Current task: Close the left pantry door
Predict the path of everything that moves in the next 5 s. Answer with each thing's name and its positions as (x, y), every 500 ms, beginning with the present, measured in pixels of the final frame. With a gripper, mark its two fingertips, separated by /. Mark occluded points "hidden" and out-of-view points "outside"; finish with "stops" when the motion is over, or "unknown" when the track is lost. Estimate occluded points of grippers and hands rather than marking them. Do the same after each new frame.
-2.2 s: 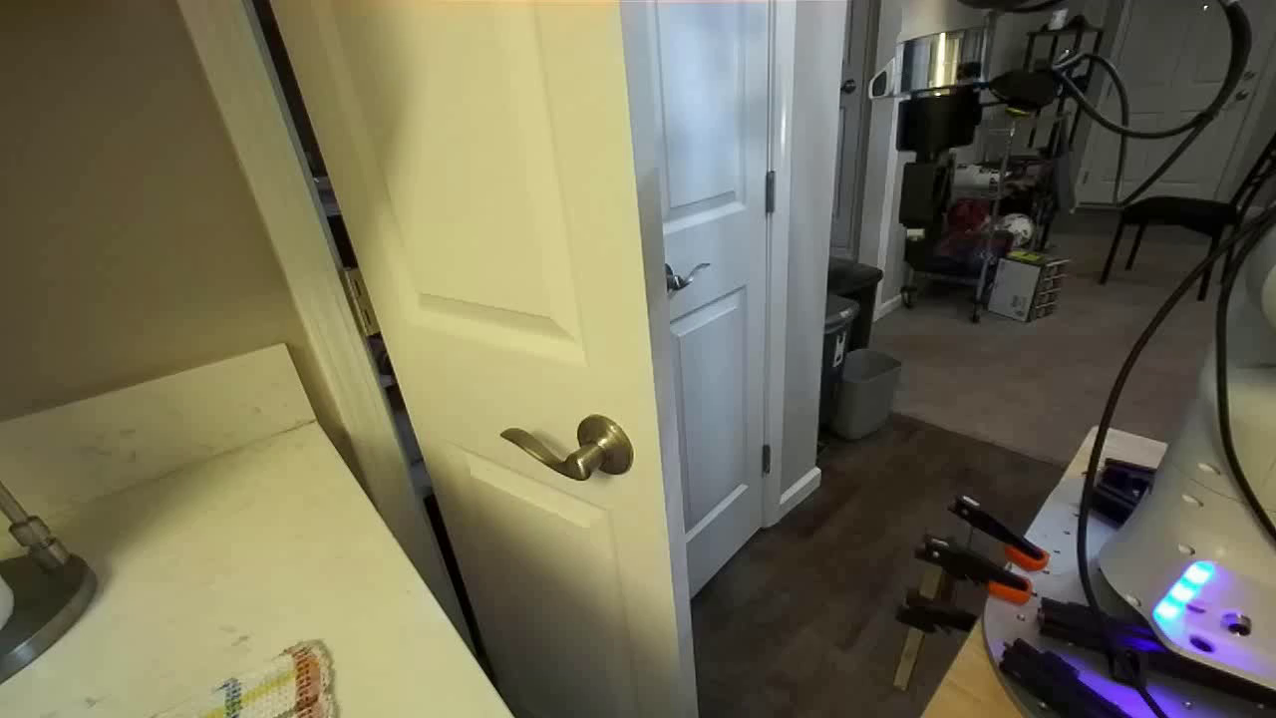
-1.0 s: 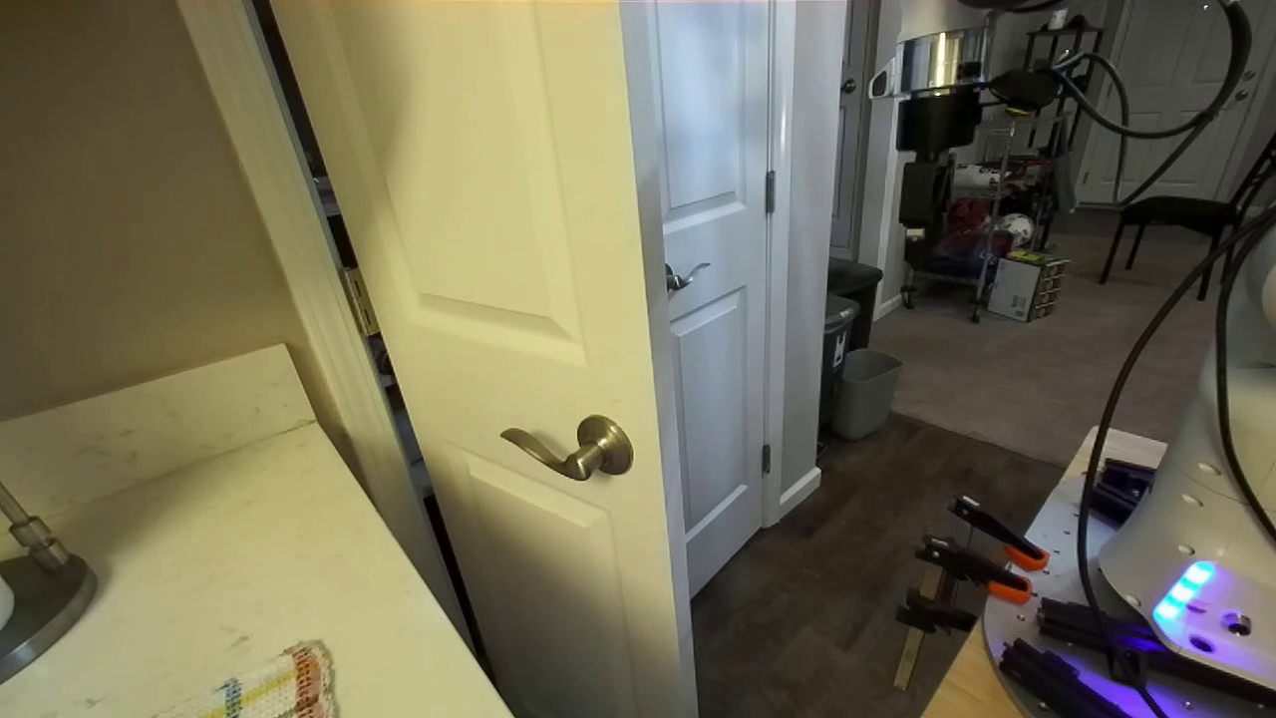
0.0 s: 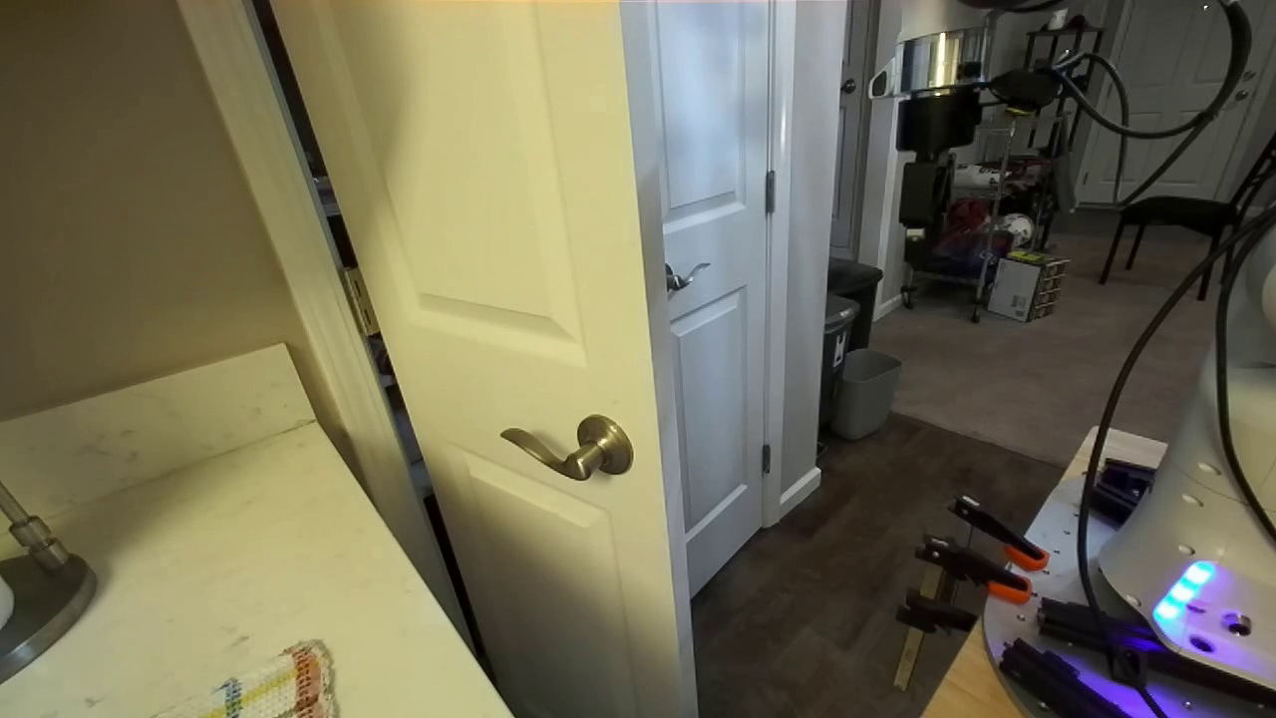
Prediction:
gripper: (932, 246)/(916, 262) (928, 244)/(913, 261) (892, 287)/(885, 310) (833, 348)/(835, 381) (787, 369)/(786, 399) (737, 355)/(732, 379) (685, 323)/(682, 342) (644, 281)/(635, 301) (649, 263)/(639, 291) (691, 236)/(673, 267) (738, 201)/(711, 238)

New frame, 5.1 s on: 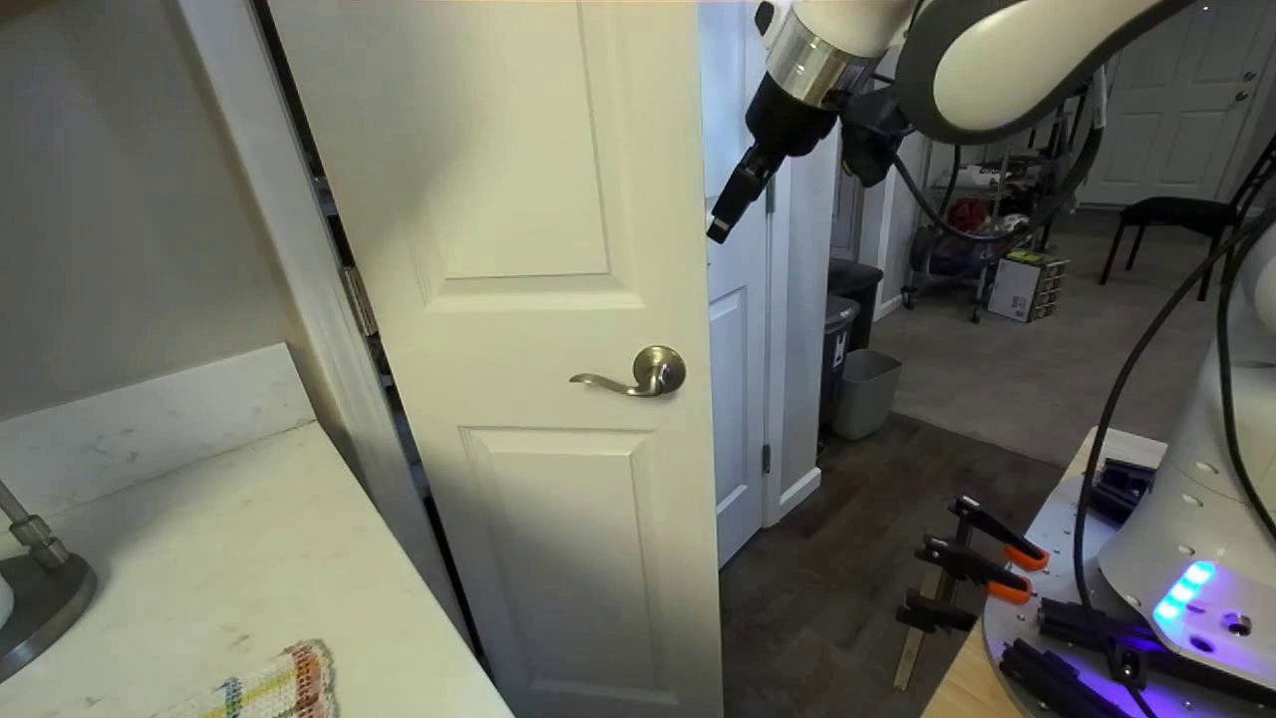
gripper: (744, 199)/(715, 237) (780, 211)/(743, 253) (748, 261)/(714, 291) (709, 232)/(685, 260) (683, 214)/(666, 244) (677, 208)/(660, 240) (634, 184)/(619, 221) (617, 164)/(602, 206) (599, 168)/(576, 218) (592, 184)/(566, 234) (593, 184)/(567, 235)

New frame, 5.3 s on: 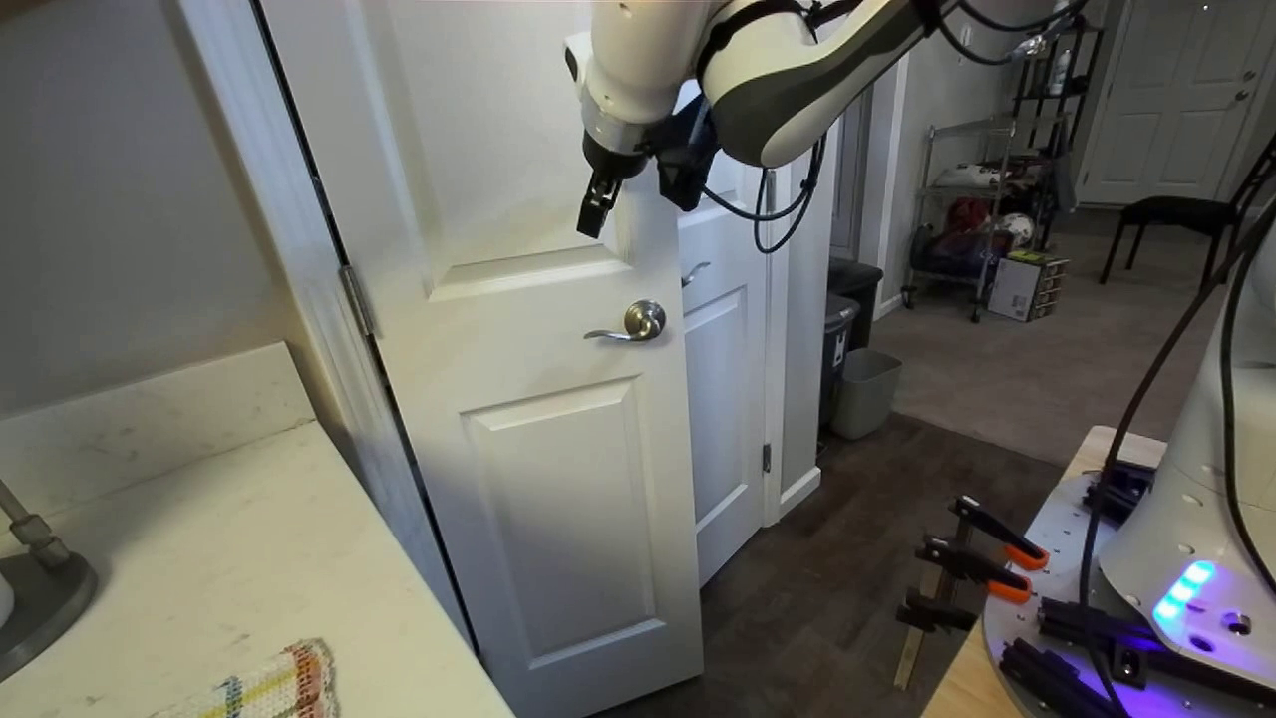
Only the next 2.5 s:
white panelled pantry door: (520, 297) (514, 294) (507, 292) (500, 289) stops
gripper: (613, 178)/(591, 231) (625, 163)/(606, 217) (613, 143)/(598, 197) (600, 139)/(587, 192) (591, 138)/(578, 191) (589, 139)/(576, 191)

